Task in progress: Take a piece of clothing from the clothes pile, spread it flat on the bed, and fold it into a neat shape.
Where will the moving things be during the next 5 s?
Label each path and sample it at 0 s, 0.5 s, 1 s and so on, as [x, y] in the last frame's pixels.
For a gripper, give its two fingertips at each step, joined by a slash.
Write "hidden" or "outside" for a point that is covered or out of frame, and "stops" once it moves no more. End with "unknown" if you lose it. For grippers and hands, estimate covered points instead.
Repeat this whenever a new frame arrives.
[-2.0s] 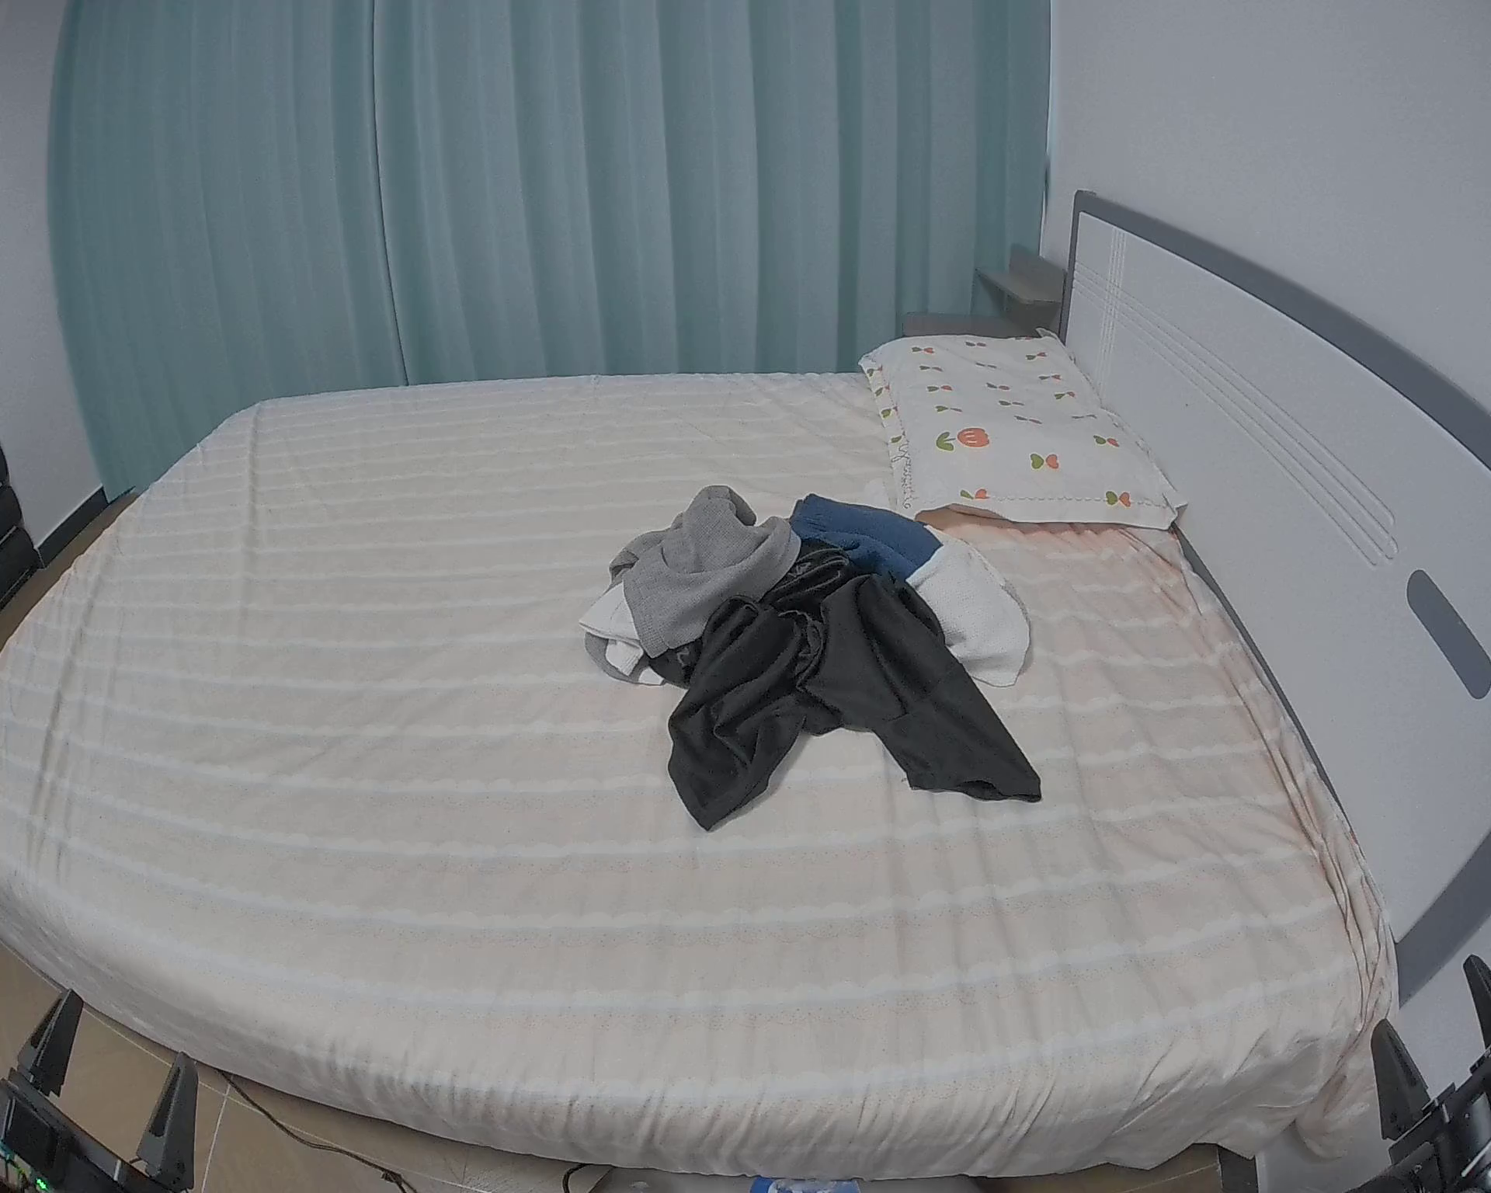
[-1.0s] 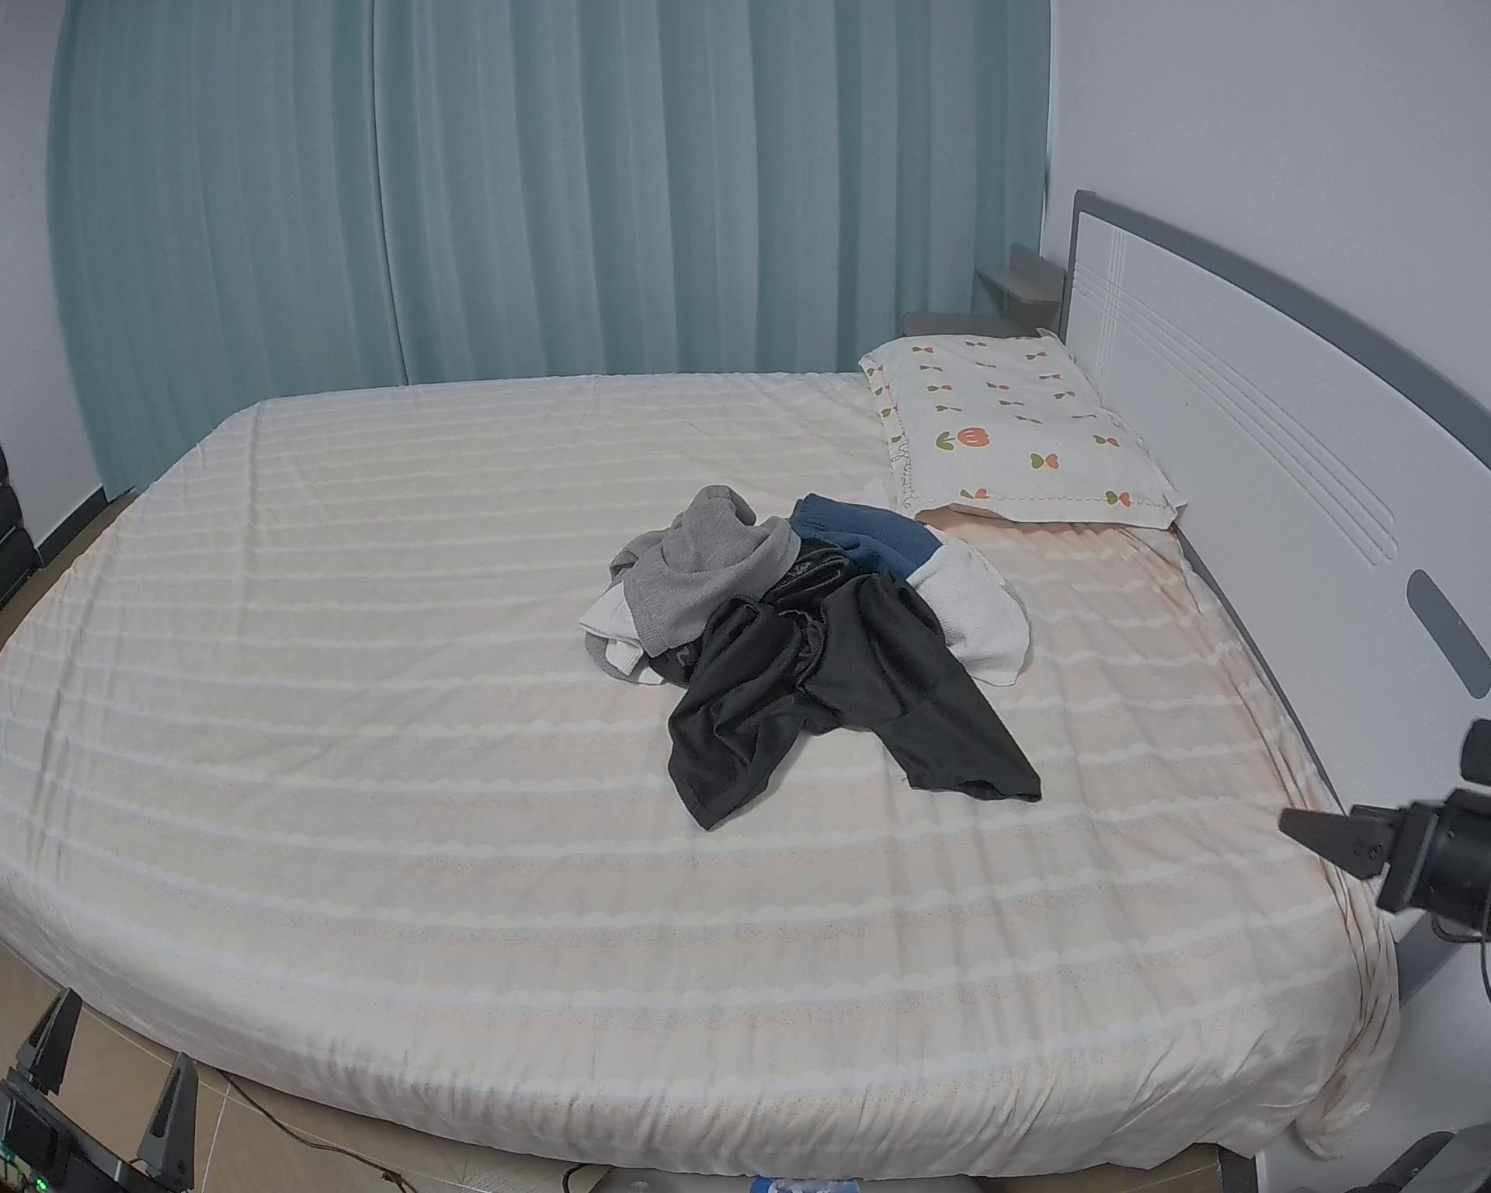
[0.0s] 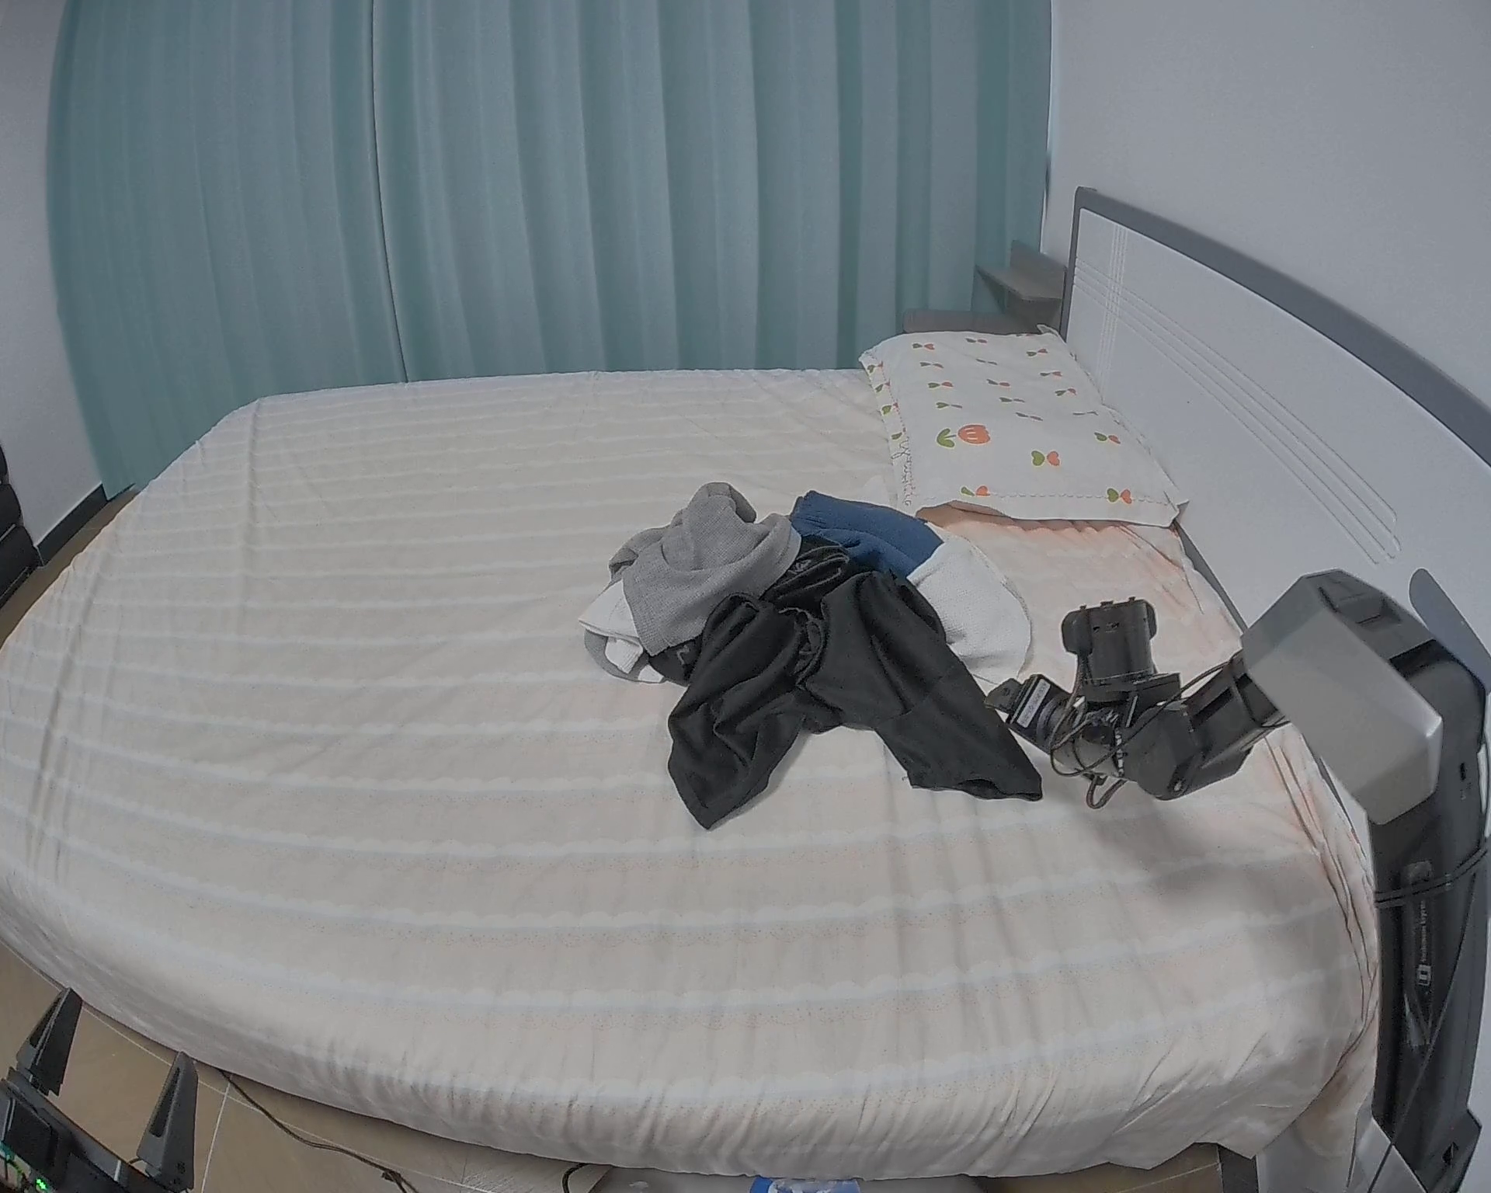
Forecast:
black T-shirt: [839, 690] [839, 690] [839, 689] [843, 689] [855, 697] [883, 714] [909, 718] [926, 705] [932, 708] [932, 724] [932, 739]
robot's left gripper: [76, 993]/[183, 1055] [76, 994]/[183, 1056] [76, 994]/[183, 1056] [76, 994]/[182, 1054] [16, 933]/[108, 1004] [96, 803]/[194, 873] [369, 795]/[493, 845] [614, 823]/[740, 851] [706, 816]/[825, 828] [702, 823]/[804, 818] [717, 789]/[724, 787]
robot's right gripper: [997, 690]/[1070, 740] [967, 713]/[1039, 759] [983, 724]/[992, 728] [1007, 700]/[1011, 703] [1022, 629]/[1026, 634] [1051, 608]/[1054, 614] [1077, 581]/[1079, 587] [1111, 504]/[1111, 512] [1106, 469]/[1105, 477] [1107, 463]/[1106, 472] [1093, 496]/[1093, 504]

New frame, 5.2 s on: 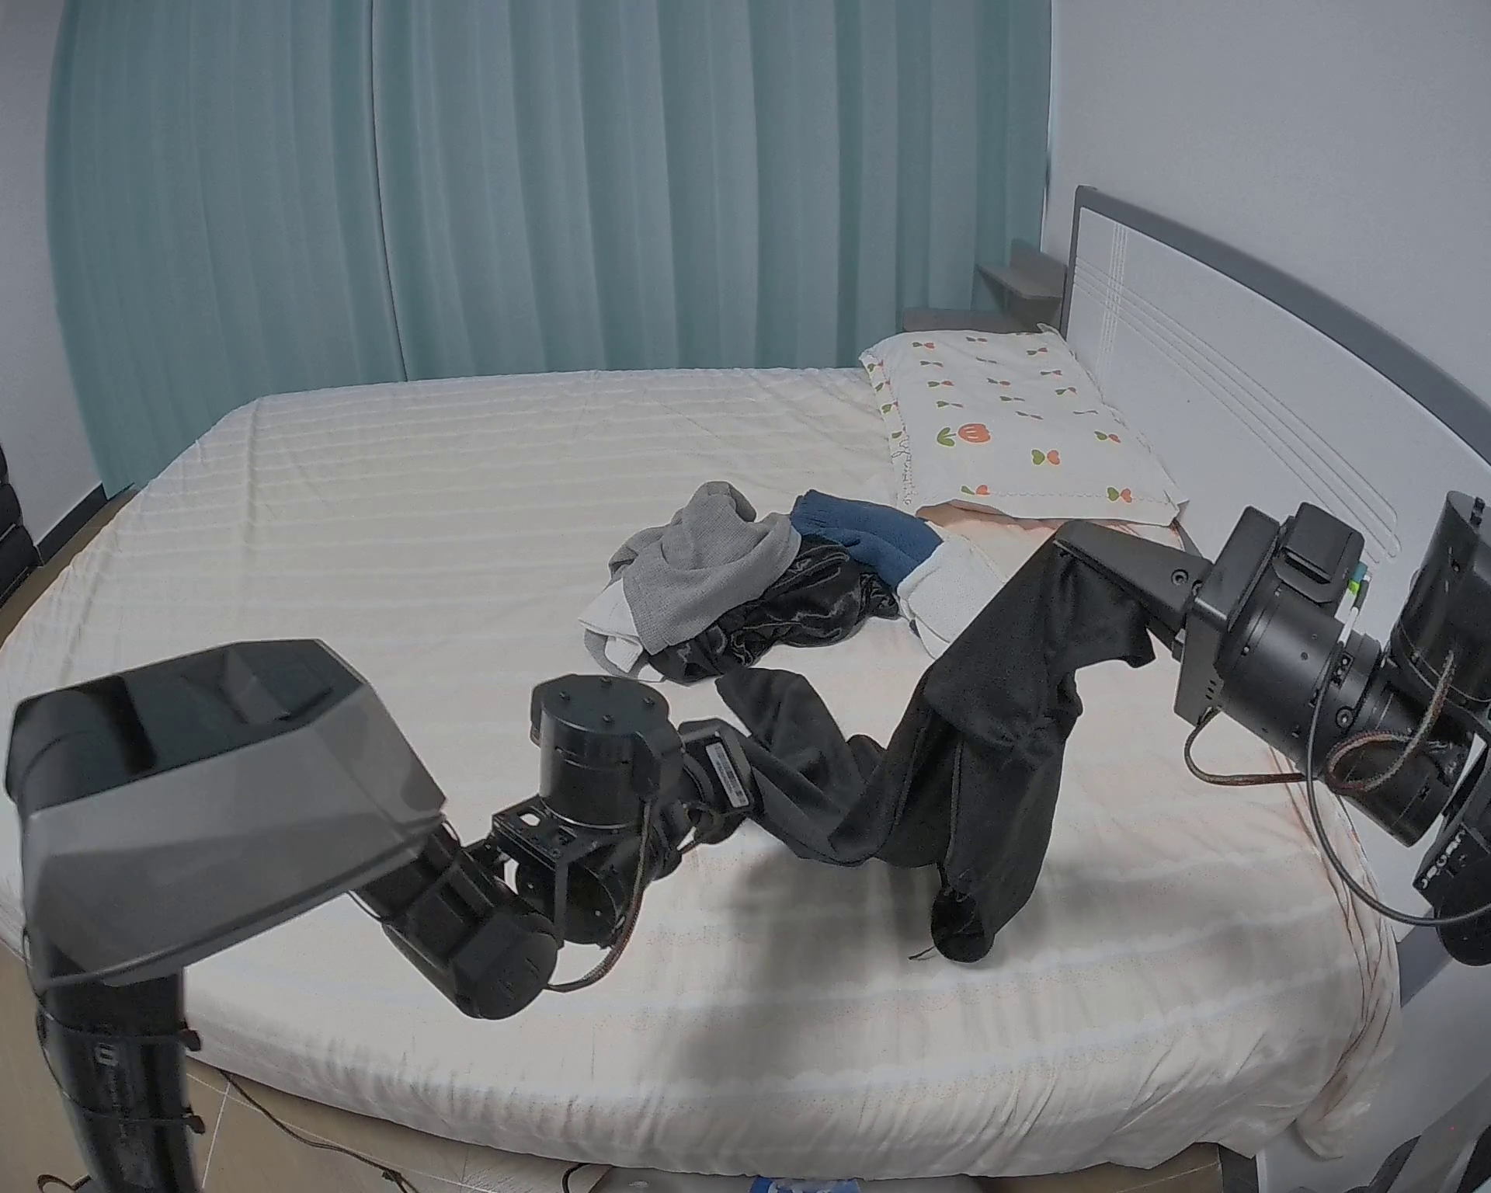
black T-shirt: [932, 746] [888, 740] [861, 763] [841, 788] stops
robot's left gripper: [708, 731]/[715, 729] [605, 657]/[612, 651] [576, 713]/[581, 708] [576, 741]/[582, 736] [568, 740]/[574, 735] [553, 715]/[558, 710] [545, 699]/[550, 693] [541, 694]/[546, 688] [539, 699]/[545, 693] [531, 688]/[537, 683] [524, 679]/[529, 673]
robot's right gripper: [1076, 516]/[1077, 523] [1110, 428]/[1111, 436] [1066, 536]/[1069, 542] [1055, 592]/[1059, 597] [1045, 599]/[1049, 603] [1057, 552]/[1061, 558] [1059, 544]/[1063, 550] [1066, 535]/[1070, 540] [1065, 536]/[1069, 541] [1073, 514]/[1076, 519] [1077, 513]/[1080, 518]

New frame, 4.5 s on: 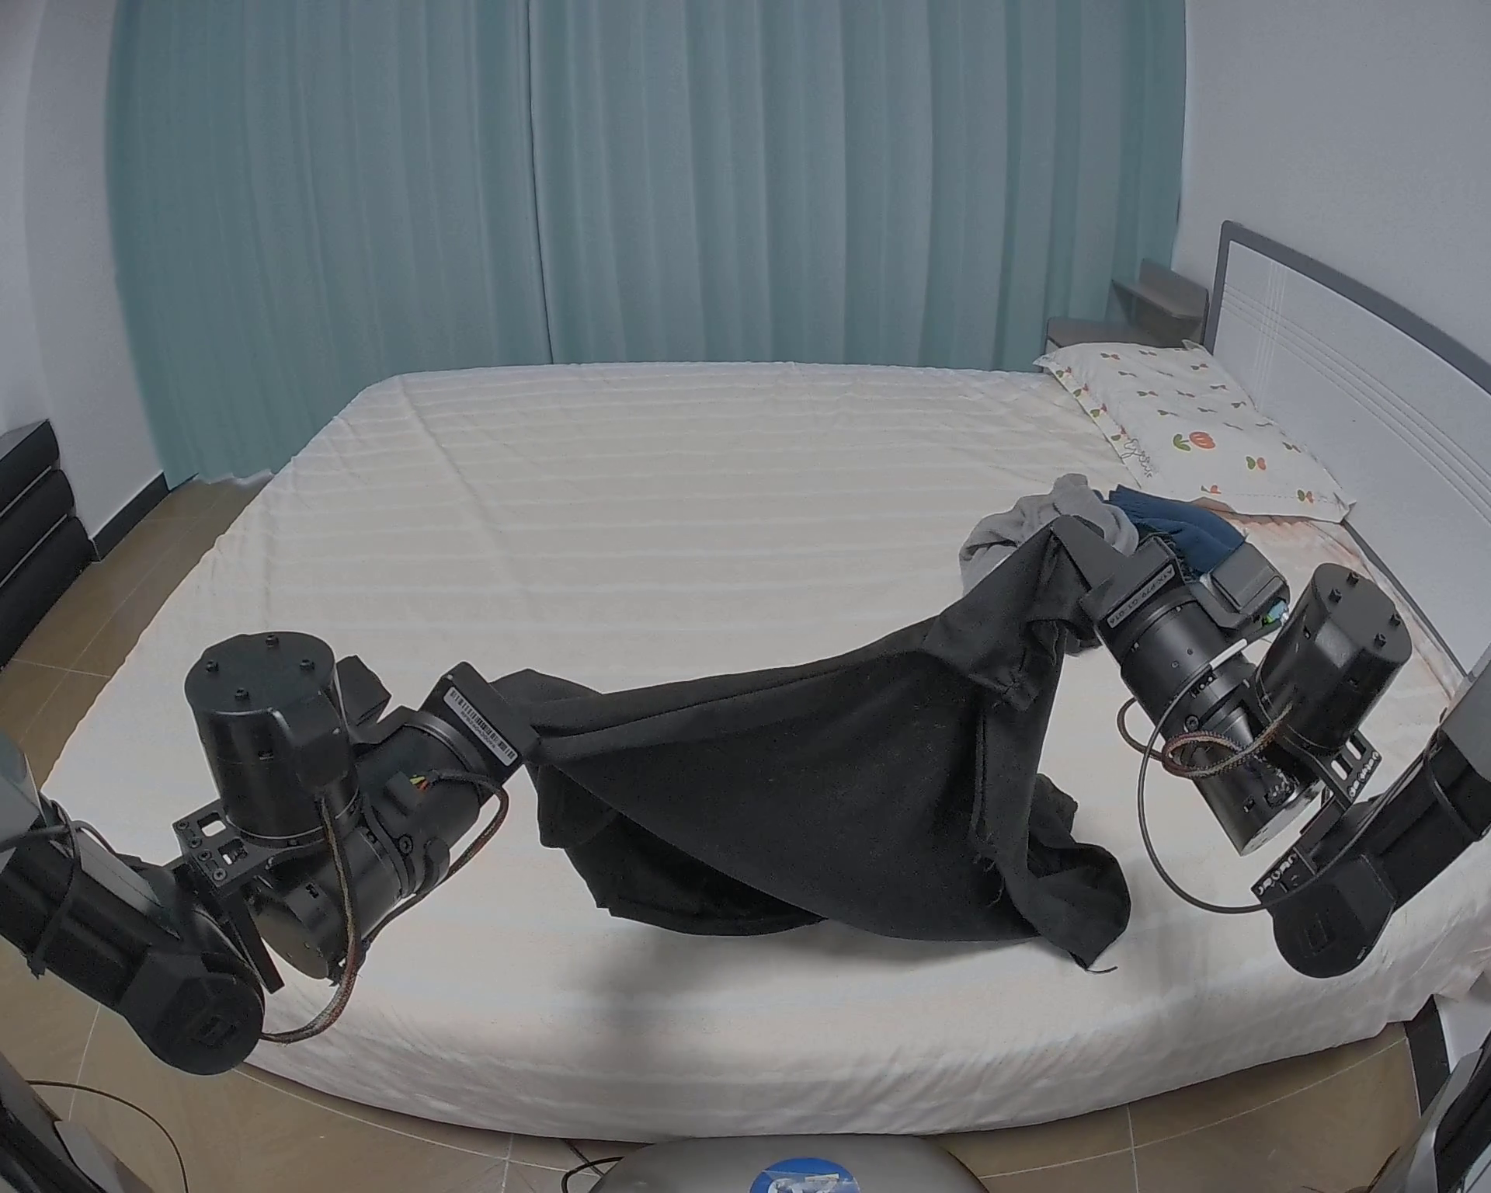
black T-shirt: [839, 776] [843, 780] [846, 784] [853, 745] [862, 678] [866, 636] [850, 694] [839, 781] [825, 838] [817, 864] [815, 867]
robot's left gripper: [531, 688]/[537, 683] [524, 679]/[529, 673] [535, 691]/[540, 685] [526, 659]/[531, 653] [485, 542]/[490, 535] [504, 502]/[510, 495] [563, 538]/[567, 533] [613, 601]/[618, 596] [596, 683]/[653, 635] [574, 752]/[649, 695] [544, 765]/[617, 703]
robot's right gripper: [1073, 514]/[1076, 519] [1077, 513]/[1080, 518] [1074, 550]/[1077, 555] [1151, 442]/[1153, 448] [1267, 217]/[1269, 226] [1197, 218]/[1200, 225] [1128, 313]/[1132, 319] [1072, 407]/[1076, 411] [987, 518]/[1051, 564] [1004, 620]/[1069, 669] [1066, 639]/[1117, 705]

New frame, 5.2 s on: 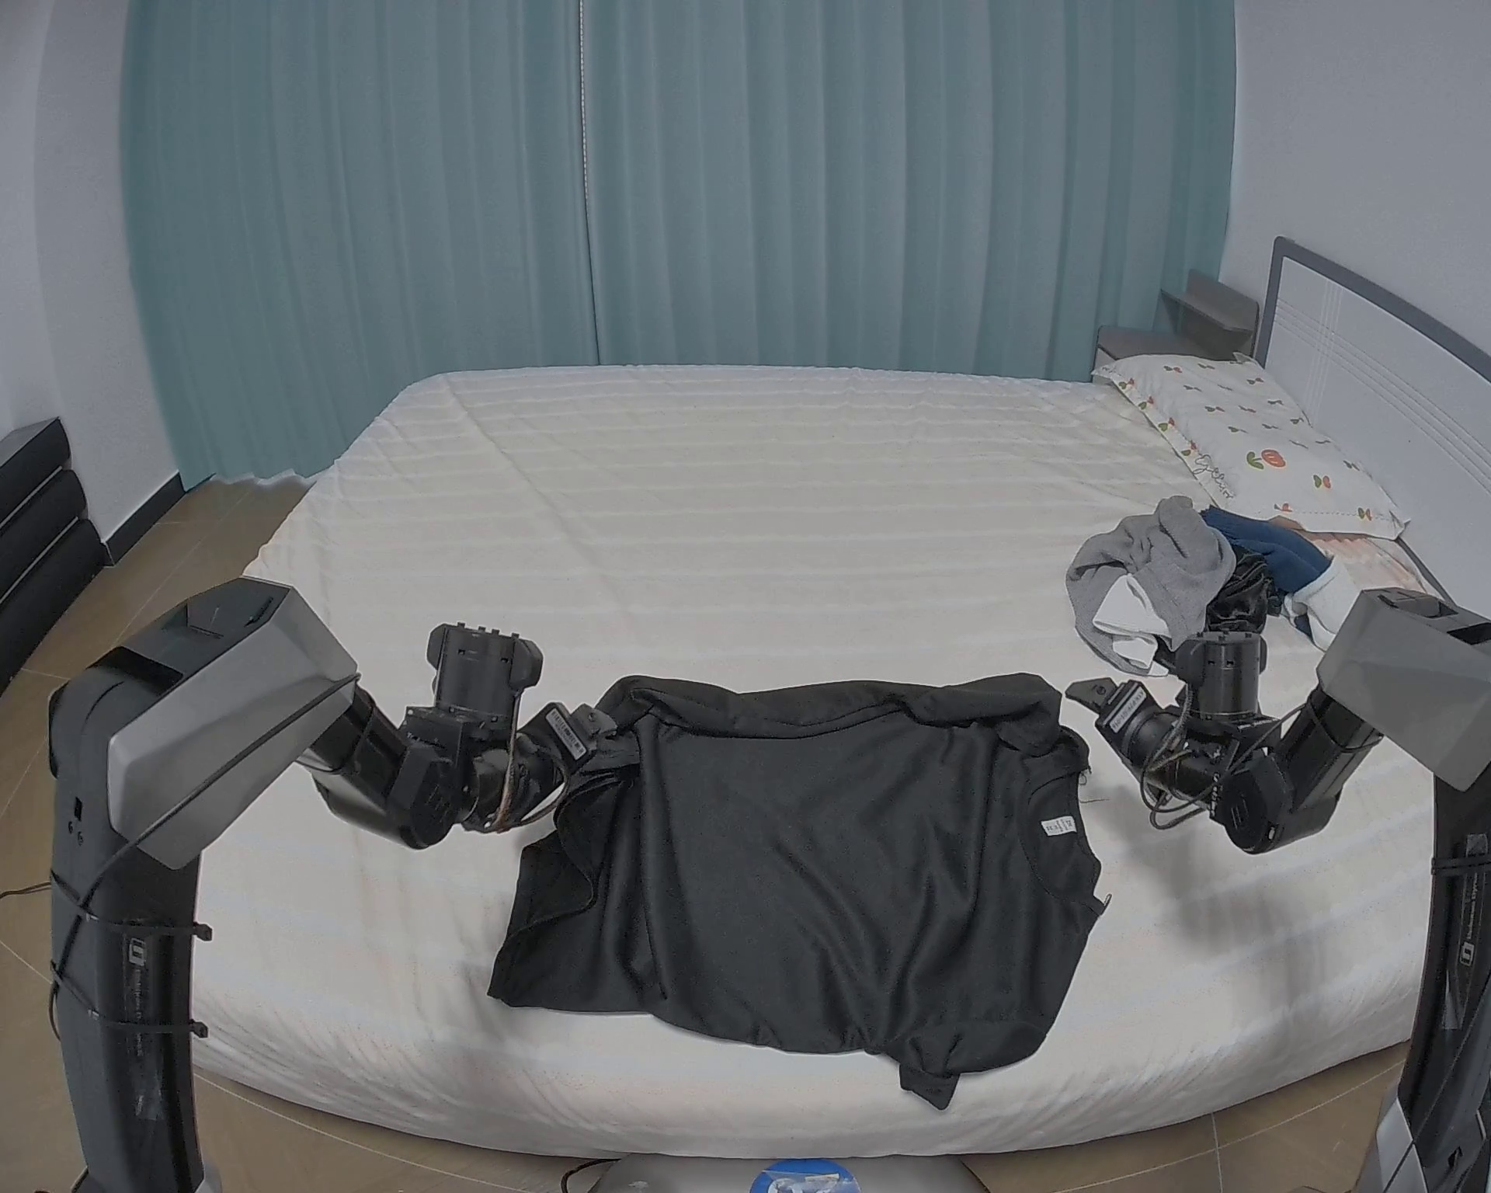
black T-shirt: [815, 867] [815, 859] [815, 846] [814, 833] [819, 821] [831, 816] [836, 812] [836, 812] [838, 812] [840, 803] [841, 788]
robot's left gripper: [533, 790]/[607, 725] [530, 882]/[597, 804] [522, 904]/[589, 829] [508, 907]/[576, 833] [506, 912]/[577, 844] [511, 926]/[585, 859] [511, 941]/[591, 882] [515, 942]/[600, 890] [550, 894]/[555, 891] [536, 842]/[539, 837] [525, 806]/[528, 801]
robot's right gripper: [1076, 684]/[1127, 750] [1087, 816]/[1141, 882] [1048, 872]/[1110, 931] [997, 899]/[1068, 948] [1071, 918]/[1075, 921] [1140, 849]/[1143, 852] [1156, 794]/[1159, 797] [1125, 786]/[1169, 836] [1094, 829]/[1146, 883] [1074, 849]/[1133, 898] [1099, 800]/[1102, 805]

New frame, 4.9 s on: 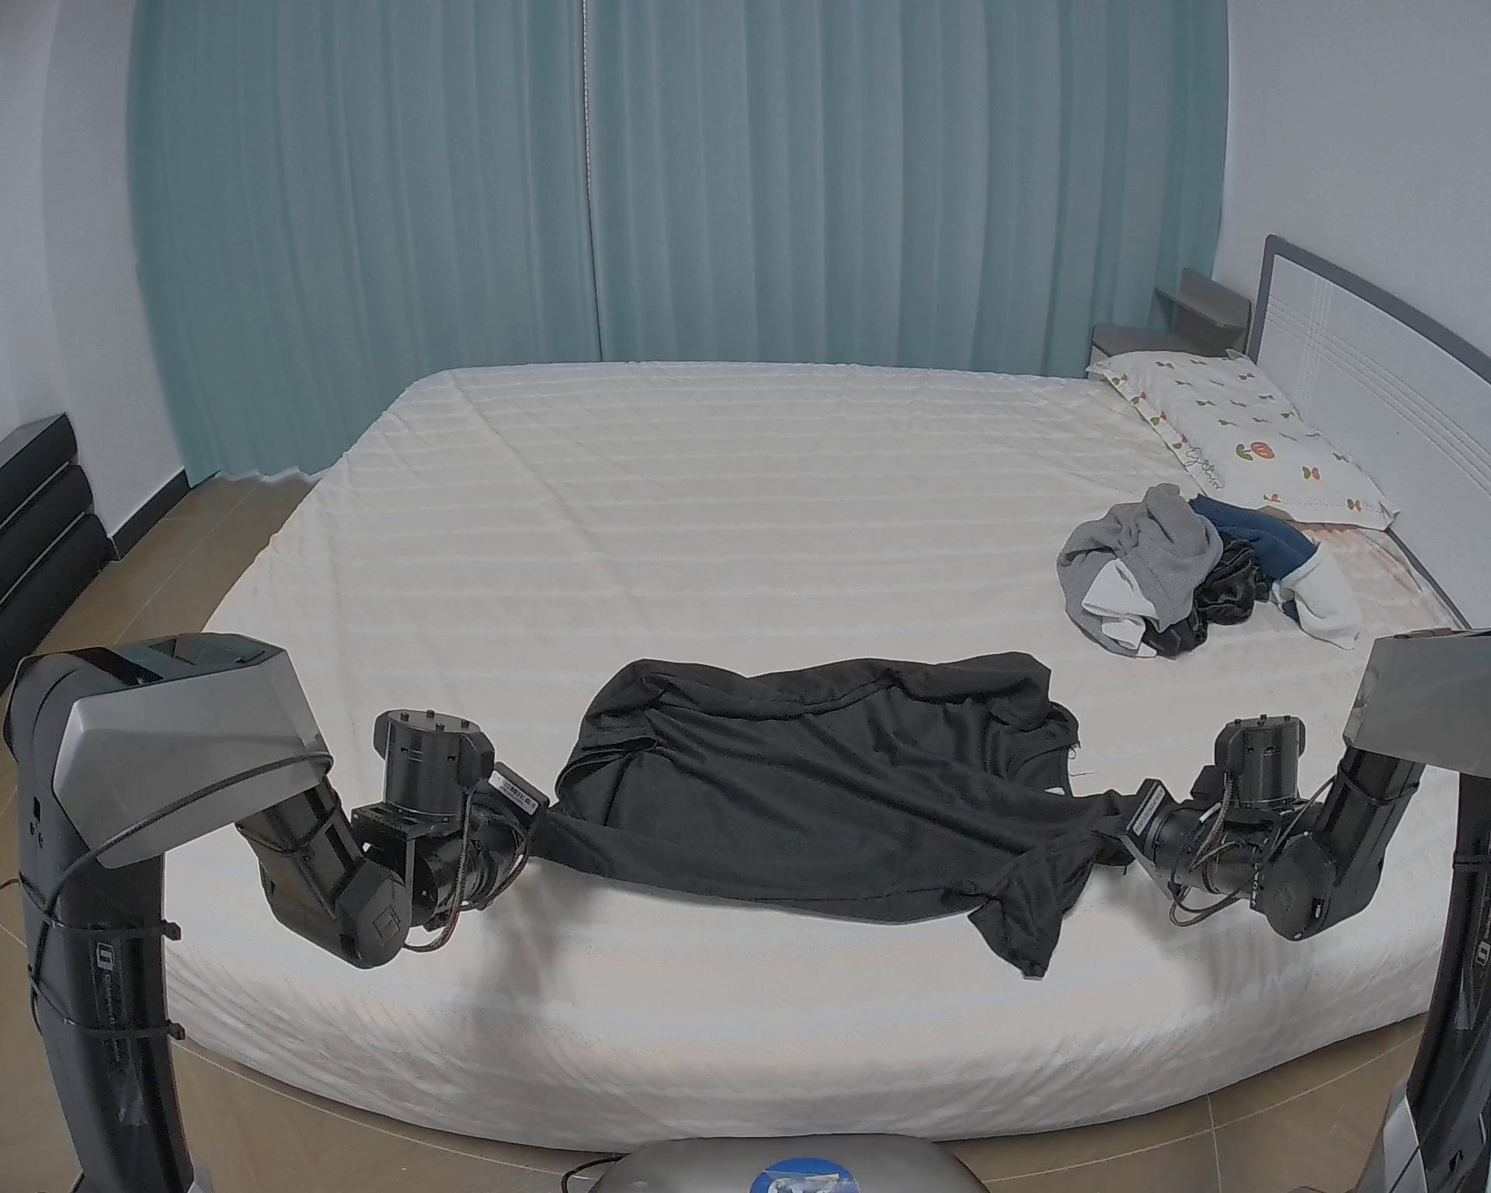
black T-shirt: [843, 790] [830, 780] [816, 770] [811, 767] [814, 768] [825, 788] [834, 839] [839, 881] stops
robot's left gripper: [530, 814]/[533, 809] [500, 774]/[502, 769] [462, 749]/[464, 744] [450, 747]/[451, 742] [453, 756]/[455, 751] [475, 804]/[477, 799] [515, 967]/[520, 964] [507, 1048]/[513, 1047] [478, 999]/[581, 962] [489, 919]/[569, 854] [483, 918]/[559, 851]
robot's right gripper: [1100, 817]/[1104, 821] [1098, 764]/[1101, 769] [1067, 752]/[1112, 816] [996, 832]/[1053, 881] [1008, 865]/[1013, 870] [1079, 883]/[1082, 886] [1158, 974]/[1162, 975] [1189, 1031]/[1196, 1030] [1146, 956]/[1223, 973] [1113, 886]/[1182, 918] [1151, 939]/[1155, 941]

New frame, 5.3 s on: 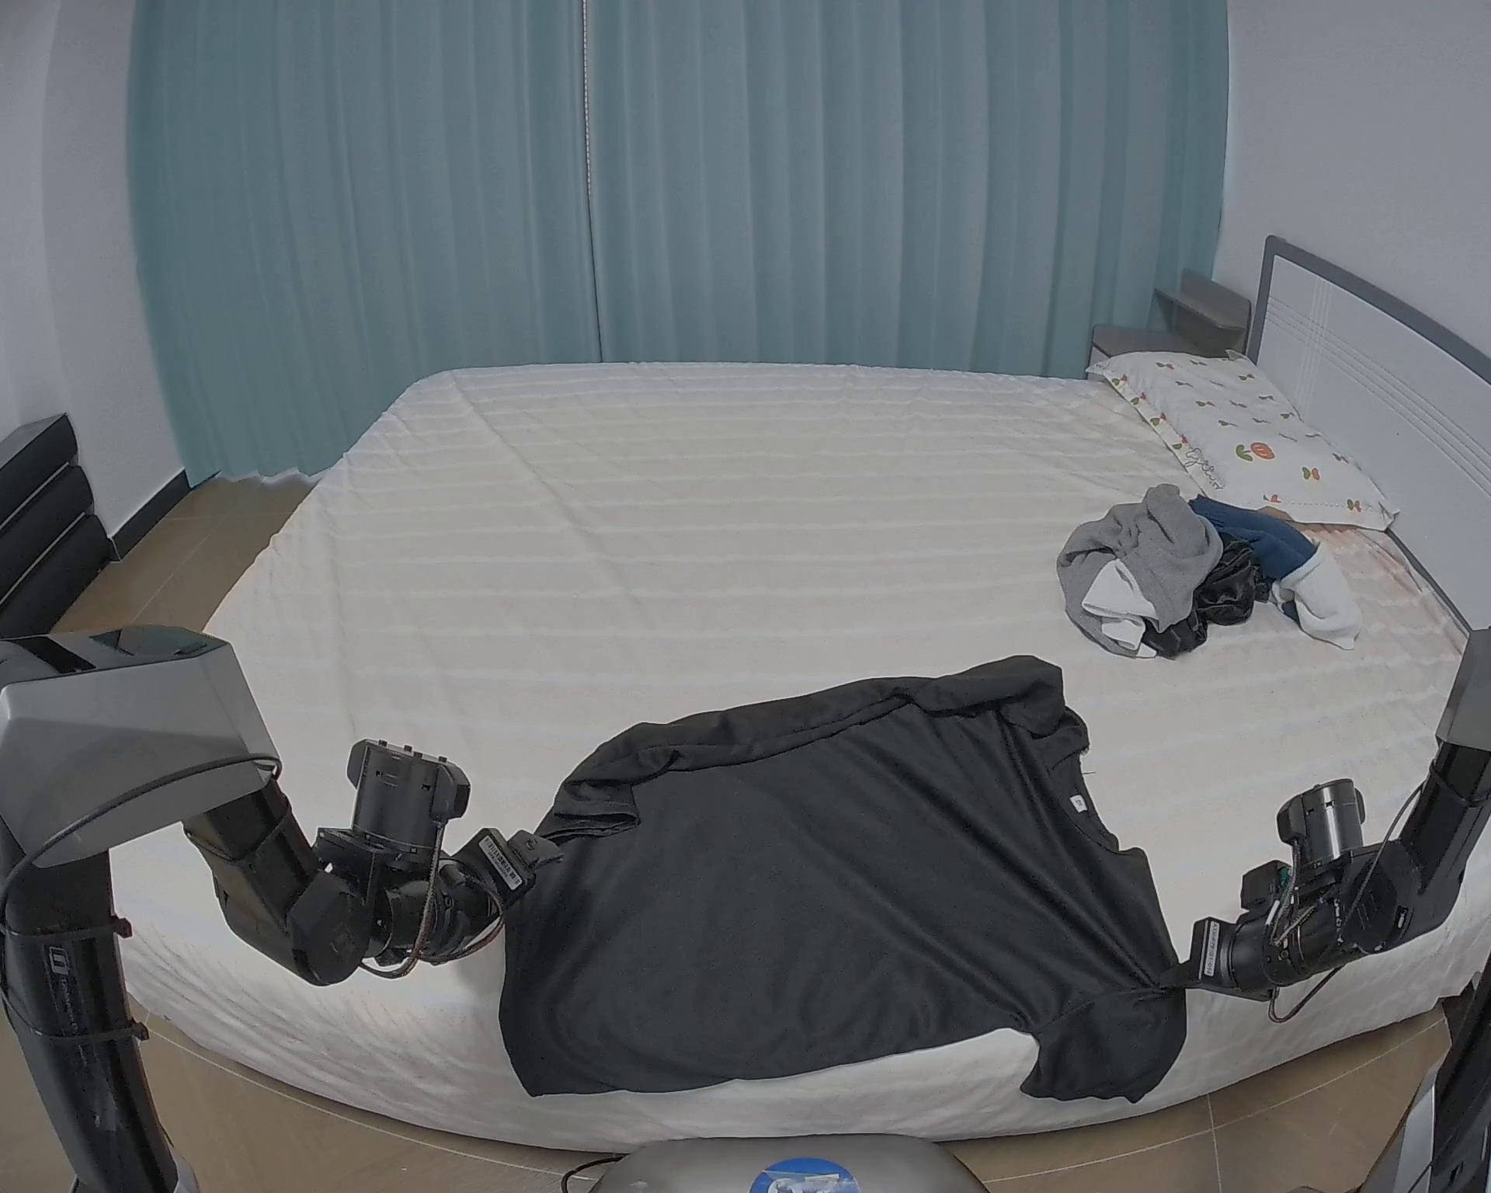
black T-shirt: [846, 890] [846, 890] [846, 890] [846, 890] [846, 890] [846, 890] [845, 888] [839, 875] [835, 865] stops
robot's left gripper: [480, 919]/[556, 853] [473, 904]/[545, 835] [491, 868]/[555, 793] [522, 813]/[581, 734] [572, 839]/[639, 766] [597, 839]/[677, 777] [609, 779]/[613, 775] [568, 670]/[571, 666] [526, 635]/[529, 631] [503, 679]/[541, 624] [473, 726]/[518, 650]
robot's right gripper: [1166, 972]/[1170, 973] [1147, 888]/[1213, 926] [1140, 804]/[1190, 869] [1129, 771]/[1160, 853] [1122, 781]/[1154, 862] stops

